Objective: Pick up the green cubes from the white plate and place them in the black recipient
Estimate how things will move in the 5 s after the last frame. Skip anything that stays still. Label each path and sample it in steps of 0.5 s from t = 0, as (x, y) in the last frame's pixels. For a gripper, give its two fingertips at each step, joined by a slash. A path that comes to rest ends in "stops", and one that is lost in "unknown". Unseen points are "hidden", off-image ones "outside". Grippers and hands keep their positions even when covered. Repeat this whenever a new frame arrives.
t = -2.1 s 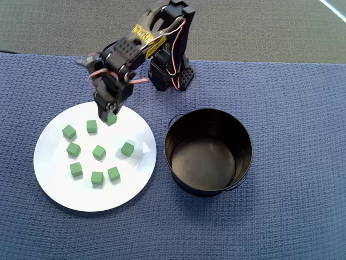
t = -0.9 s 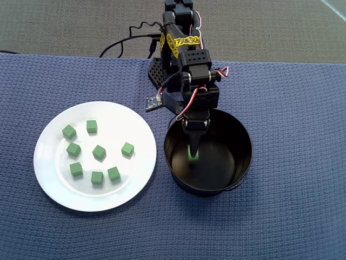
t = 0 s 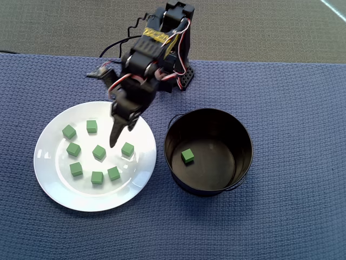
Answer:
green cube: (128, 149) (128, 149) (128, 149) (128, 149) (127, 148) (127, 146) (127, 137) (178, 140) (201, 150) (208, 158) (208, 158)
gripper: (130, 133)/(118, 145) (126, 139)/(119, 152) (124, 139)/(119, 152) (134, 143)/(130, 154) (135, 144)/(131, 154) (131, 143)/(130, 145) (118, 132)/(117, 133) (184, 140)/(184, 141) (202, 145)/(202, 147) (202, 144)/(208, 167) (161, 135)/(155, 157)

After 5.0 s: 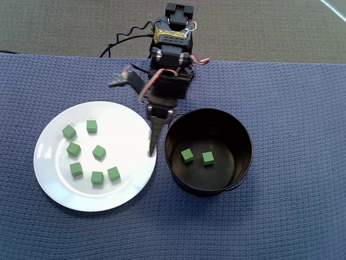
green cube: (92, 126) (92, 126) (92, 126) (92, 126) (92, 125) (93, 124) (114, 126) (157, 134) (187, 150) (197, 171) (200, 184)
gripper: (161, 135)/(155, 157) (113, 126)/(107, 146) (105, 118)/(102, 135) (91, 118)/(93, 135) (91, 121)/(94, 138) (90, 122)/(90, 124) (103, 123)/(102, 125) (178, 131)/(178, 133) (198, 138)/(198, 140) (186, 135)/(189, 159) (115, 132)/(100, 146)

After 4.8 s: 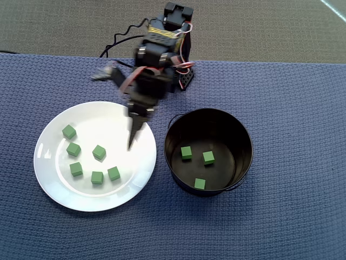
green cube: (99, 152) (99, 152) (99, 152) (99, 153) (101, 150) (111, 139) (164, 136) (194, 155) (200, 161) stops
gripper: (139, 132)/(131, 151) (102, 133)/(86, 143) (102, 141)/(89, 155) (104, 146)/(94, 160) (104, 146)/(101, 150) (104, 139)/(103, 141) (164, 132)/(163, 133) (195, 147)/(195, 150) (188, 142)/(188, 165) (136, 127)/(135, 129) (97, 121)/(89, 127)

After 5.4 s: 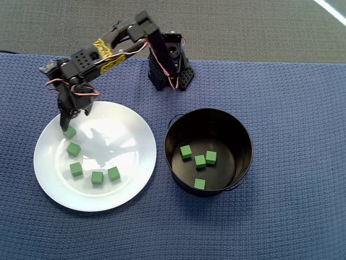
green cube: (69, 132) (69, 132) (69, 132) (77, 129) (90, 120) (153, 124) (183, 137) (180, 157) (178, 161) stops
gripper: (85, 118)/(71, 129) (76, 123)/(63, 134) (73, 125)/(66, 131) (74, 125)/(73, 126) (88, 116)/(86, 117) (145, 113)/(144, 115) (181, 136)/(181, 138) (184, 133)/(183, 149) (120, 133)/(112, 142) (100, 146)/(100, 159) (86, 159)/(93, 170)

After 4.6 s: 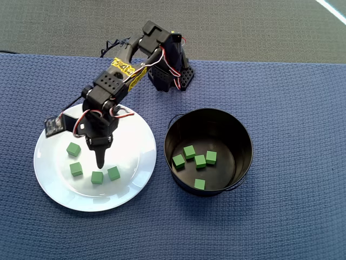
green cube: (114, 173) (114, 173) (114, 173) (114, 173) (112, 172) (111, 169) (109, 167) (117, 146) (159, 139) (199, 144) (205, 171)
gripper: (96, 150)/(98, 162) (91, 160)/(98, 171) (110, 160)/(117, 171) (110, 163)/(117, 174) (106, 169)/(112, 178) (108, 169)/(113, 177) (108, 168)/(108, 170) (110, 140)/(110, 142) (152, 139)/(152, 141) (206, 138)/(207, 140) (177, 144)/(181, 160)

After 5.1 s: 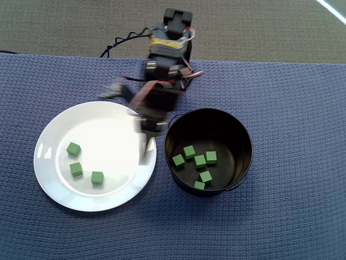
green cube: (74, 149) (74, 149) (74, 149) (74, 150) (74, 150) (70, 143) (85, 139) (138, 149) (191, 160) (198, 164) (195, 166)
gripper: (155, 148)/(153, 161) (82, 133)/(73, 142) (69, 135)/(62, 144) (73, 142)/(66, 153) (77, 147)/(71, 156) (77, 147)/(76, 149) (78, 128)/(76, 129) (168, 142)/(167, 143) (206, 145)/(207, 149) (179, 143)/(179, 156) (107, 146)/(100, 156)

